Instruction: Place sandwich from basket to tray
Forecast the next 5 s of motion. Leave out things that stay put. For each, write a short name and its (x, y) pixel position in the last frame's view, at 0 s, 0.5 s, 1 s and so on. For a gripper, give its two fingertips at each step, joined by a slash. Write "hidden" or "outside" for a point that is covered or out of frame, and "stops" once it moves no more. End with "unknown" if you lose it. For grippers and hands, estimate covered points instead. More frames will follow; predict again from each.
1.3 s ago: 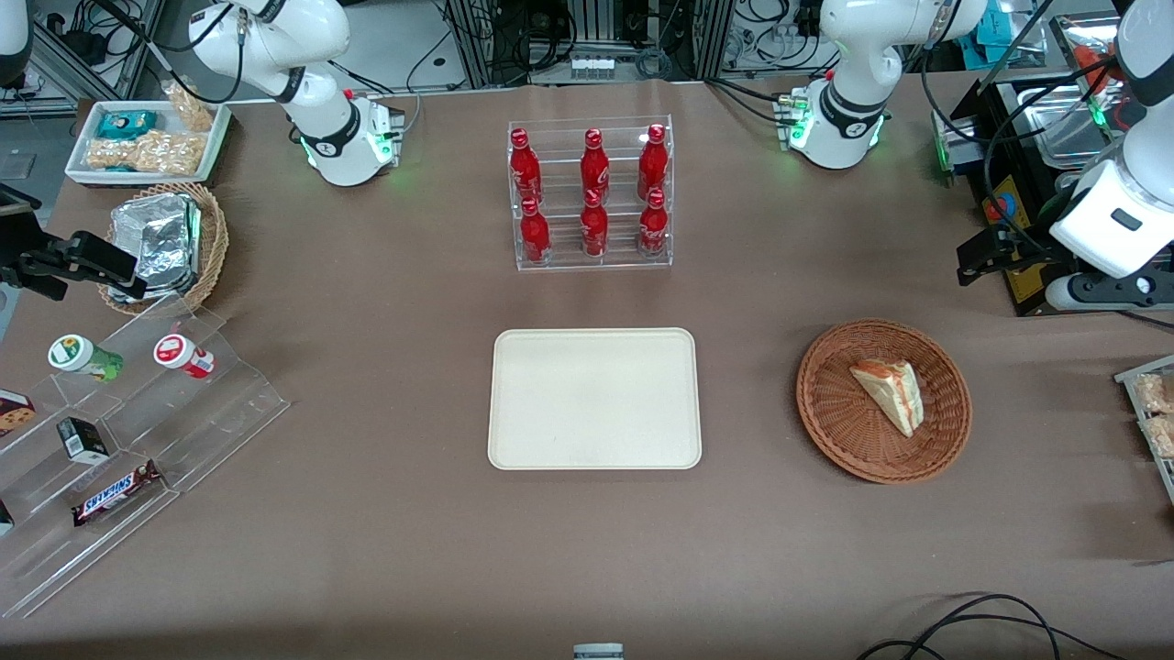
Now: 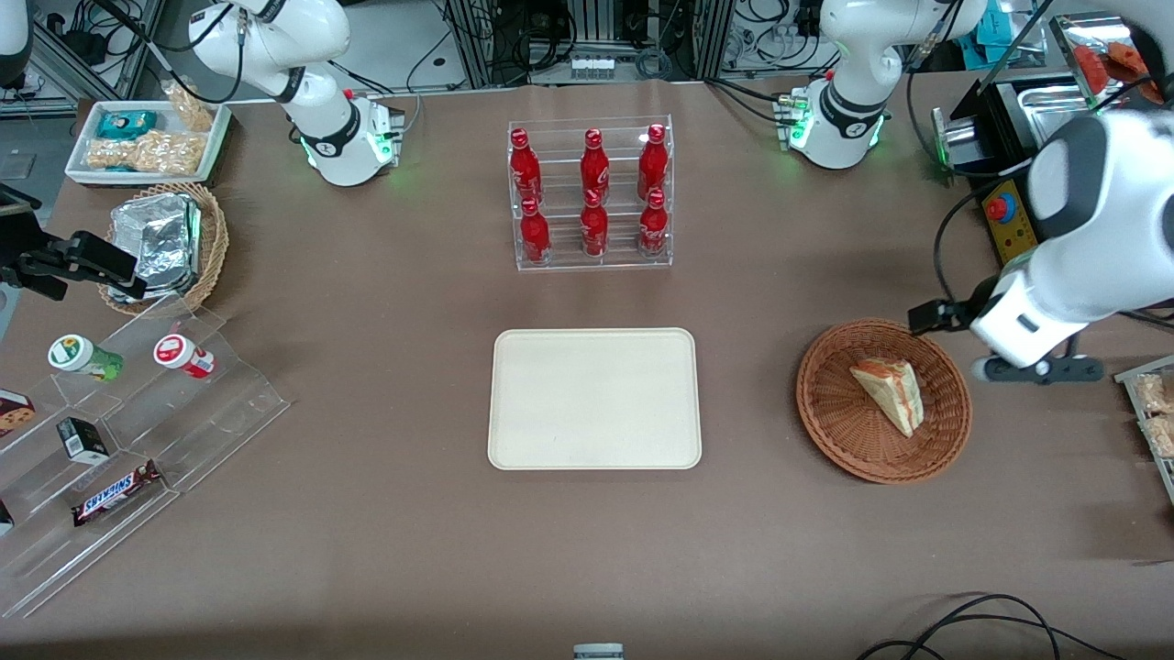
triangular sandwich: (892, 392) (892, 392) (892, 392) (892, 391) (896, 376) (814, 381) (702, 394) (603, 405) stops
gripper: (915, 331)/(978, 330) (898, 362)/(953, 356) (890, 393)/(927, 361) (877, 395)/(899, 368) (900, 368)/(908, 360) (814, 368)/(820, 363) (668, 390)/(676, 387) (598, 380)/(606, 379) (593, 381)/(606, 379) (571, 376)/(621, 370) (653, 357)/(712, 338)

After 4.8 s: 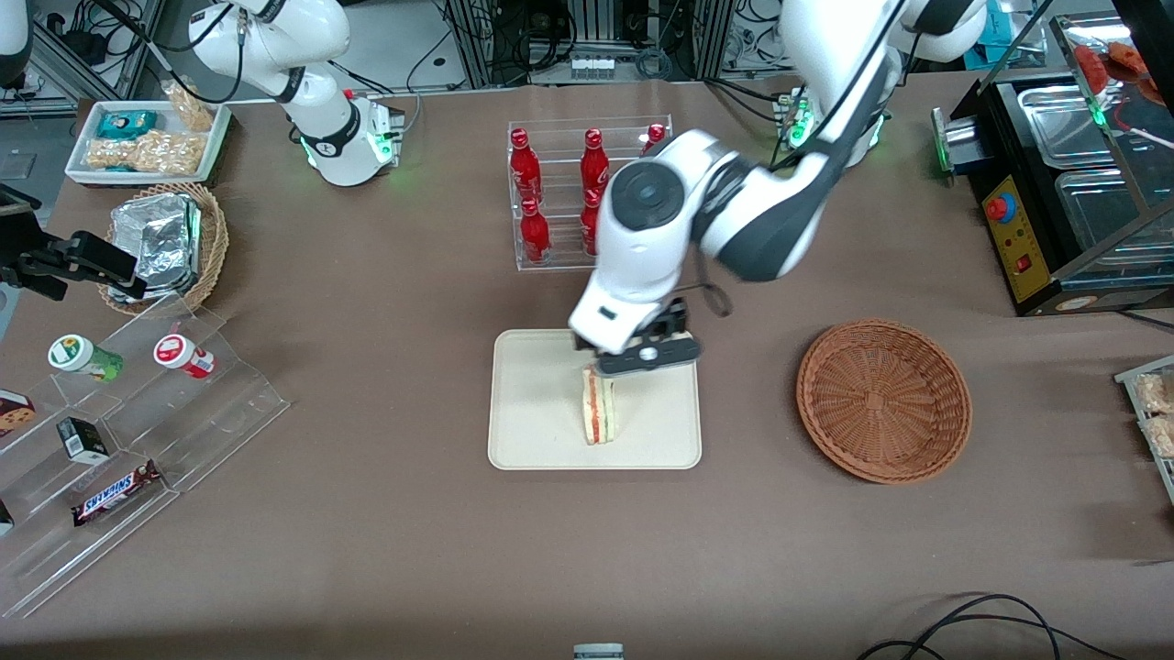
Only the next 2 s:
gripper: (595, 354)/(653, 344) (723, 367)/(781, 344) (882, 291)/(951, 280) (968, 284)/(1043, 281) (977, 289)/(1053, 288)

